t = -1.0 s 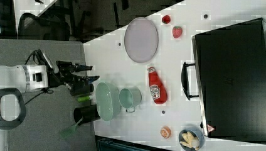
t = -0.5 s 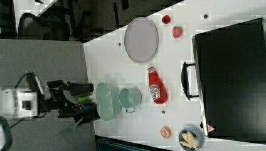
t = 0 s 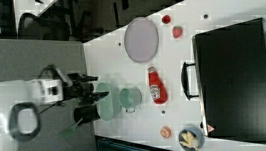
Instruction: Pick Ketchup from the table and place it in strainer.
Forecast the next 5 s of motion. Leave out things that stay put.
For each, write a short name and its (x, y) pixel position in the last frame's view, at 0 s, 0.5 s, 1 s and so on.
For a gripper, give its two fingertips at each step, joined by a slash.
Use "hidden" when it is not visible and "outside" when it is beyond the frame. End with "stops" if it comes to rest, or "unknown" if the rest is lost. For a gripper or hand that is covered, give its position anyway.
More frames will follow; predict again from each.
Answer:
red ketchup bottle: (157, 86) (157, 86) (157, 86) (157, 85) (156, 84) (156, 82) (133, 80) (107, 78) (94, 94) (96, 101) (104, 104)
black robot gripper: (98, 78)/(109, 93) (119, 83)/(127, 92) (140, 88)/(146, 91) (148, 88)/(153, 89) (152, 86)/(156, 88) (155, 85)/(160, 87) (133, 84)/(137, 85) (107, 83)/(112, 83) (94, 98)/(99, 99) (95, 105)/(99, 105) (101, 106)/(106, 107)

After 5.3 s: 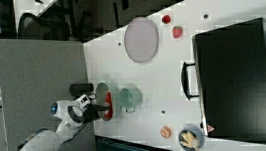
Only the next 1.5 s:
black robot gripper: (105, 107)/(110, 108) (84, 100)/(91, 106) (72, 91)/(82, 102) (74, 85)/(84, 99)

